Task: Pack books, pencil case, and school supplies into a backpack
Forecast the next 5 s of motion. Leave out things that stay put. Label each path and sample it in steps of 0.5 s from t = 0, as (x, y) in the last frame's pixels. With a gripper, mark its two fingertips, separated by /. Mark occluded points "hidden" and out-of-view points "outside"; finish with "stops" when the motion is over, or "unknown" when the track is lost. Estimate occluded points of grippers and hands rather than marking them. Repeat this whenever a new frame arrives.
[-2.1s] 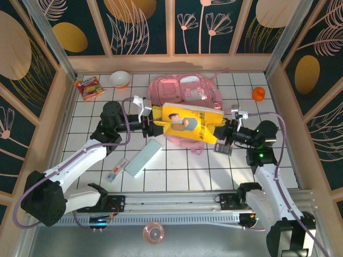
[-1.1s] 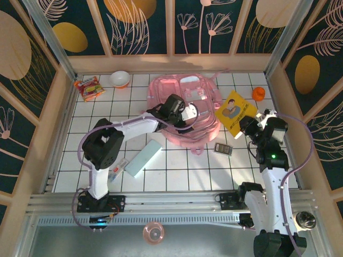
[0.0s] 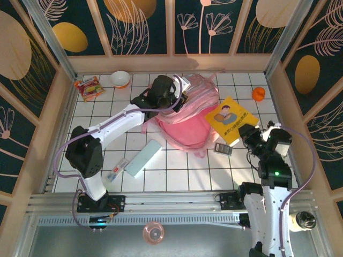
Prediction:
yellow book: (232, 120) (203, 124) (196, 121) (190, 117) (186, 115) hidden hidden hidden hidden hidden hidden
pink backpack: (187, 113) (189, 113) (189, 113) (188, 113) (186, 113) (181, 114) (177, 114) (177, 114) (177, 113) (177, 110) (179, 104)
robot's left gripper: (186, 94)/(186, 95) (188, 89)/(188, 89) (190, 91)/(190, 91) (190, 90)/(190, 91) (188, 90)/(188, 90) (182, 94)/(182, 95) (182, 125)/(183, 126) (154, 107)/(166, 113) (137, 119)/(149, 120) (136, 121)/(147, 121) (135, 123)/(146, 124)
robot's right gripper: (240, 127)/(241, 128) (213, 129)/(214, 130) (205, 118)/(206, 119) (195, 108)/(196, 110) (192, 111)/(197, 122) (205, 111)/(212, 121) (212, 111)/(224, 116) (190, 128)/(202, 120) (180, 157)/(181, 141) (179, 147)/(179, 141) (187, 116)/(187, 116)

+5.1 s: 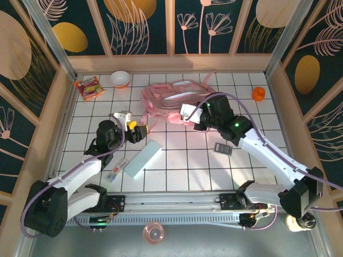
pink backpack: (179, 103) (180, 106) (181, 108) (181, 108) (181, 108) (181, 108) (181, 108) (181, 108) (180, 107) (175, 105) (170, 107)
robot's left gripper: (136, 122)/(146, 125) (145, 120)/(154, 126) (150, 122)/(157, 129) (153, 123)/(158, 128) (156, 124)/(157, 126) (155, 123)/(159, 126) (157, 124)/(159, 126) (157, 124)/(158, 124) (157, 125)/(157, 125) (159, 130)/(159, 130) (160, 130)/(160, 130)
robot's right gripper: (188, 113)/(188, 113) (190, 118)/(190, 118) (195, 117)/(195, 116) (195, 117)/(195, 117) (195, 116)/(195, 116) (195, 116)/(195, 116) (195, 117)/(195, 117) (195, 117)/(195, 117) (190, 119)/(190, 119) (181, 118)/(182, 118) (178, 121)/(180, 119)

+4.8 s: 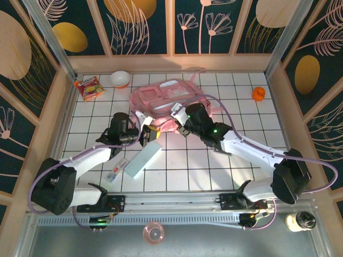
robot's left gripper: (160, 131)/(160, 131) (159, 135)/(159, 135) (158, 137)/(158, 137) (159, 138)/(159, 138) (163, 136)/(163, 136) (171, 139)/(171, 139) (171, 138)/(171, 138) (172, 138)/(172, 138) (172, 139)/(172, 139) (176, 141)/(176, 142) (179, 142)/(185, 146)
robot's right gripper: (178, 118)/(178, 118) (193, 114)/(204, 111) (198, 138)/(206, 143) (195, 140)/(195, 140) (191, 129)/(191, 129) (194, 124)/(197, 127) (191, 132)/(195, 138) (189, 129)/(192, 136) (187, 131)/(187, 133) (185, 131)/(185, 131) (188, 129)/(188, 129)

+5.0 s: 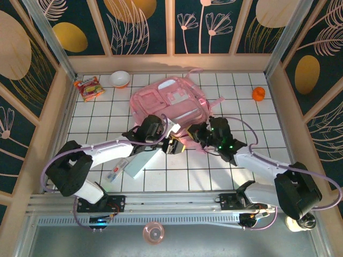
robot's left gripper: (179, 142)/(185, 146) (169, 126)/(175, 143) (173, 130)/(177, 146) (178, 134)/(178, 134) (183, 128)/(183, 128) (183, 129)/(184, 129) (183, 128)/(183, 128) (183, 128)/(183, 128) (182, 127)/(182, 127) (174, 125)/(174, 125) (162, 122)/(165, 126)
robot's right gripper: (187, 129)/(187, 129) (197, 128)/(201, 131) (199, 130)/(204, 132) (201, 132)/(206, 133) (190, 140)/(196, 140) (192, 132)/(195, 133) (197, 130)/(197, 130) (194, 131)/(198, 131) (196, 130)/(199, 130) (192, 132)/(192, 132) (176, 141)/(176, 141)

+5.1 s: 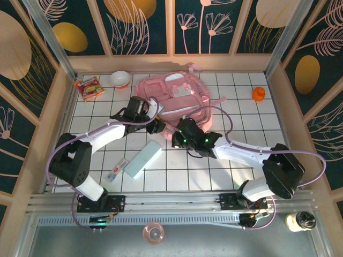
robot's left gripper: (159, 120)/(165, 124) (150, 114)/(158, 112) (150, 129)/(155, 123) (154, 133)/(160, 127) (157, 130)/(157, 130) (153, 127)/(153, 127) (143, 119)/(147, 118) (152, 133)/(159, 128) (160, 134)/(165, 130) (161, 130)/(161, 130) (157, 128)/(157, 128)
robot's right gripper: (174, 139)/(174, 139) (167, 139)/(167, 139) (165, 140)/(165, 140) (164, 139)/(164, 139) (168, 139)/(168, 139) (188, 134)/(188, 134) (173, 141)/(173, 141) (170, 141)/(170, 141) (169, 141)/(169, 141) (179, 135)/(179, 135) (208, 126)/(208, 126)

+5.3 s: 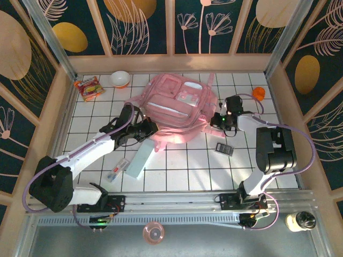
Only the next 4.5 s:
pink backpack: (177, 108) (178, 110) (178, 111) (178, 111) (178, 111) (177, 112) (176, 115) (176, 117) stops
robot's left gripper: (157, 129)/(157, 128) (148, 116)/(157, 115) (159, 109)/(163, 121) (170, 115)/(169, 129) (173, 115)/(173, 127) (176, 108)/(176, 109) (173, 109)/(173, 109) (173, 111)/(173, 111) stops
robot's right gripper: (212, 124)/(212, 124) (218, 113)/(224, 114) (217, 119)/(223, 118) (217, 120)/(223, 119) (216, 122)/(222, 121) (214, 119)/(222, 115) (209, 114)/(214, 107) (203, 117)/(205, 111) (203, 115)/(203, 115) (200, 117)/(200, 117)

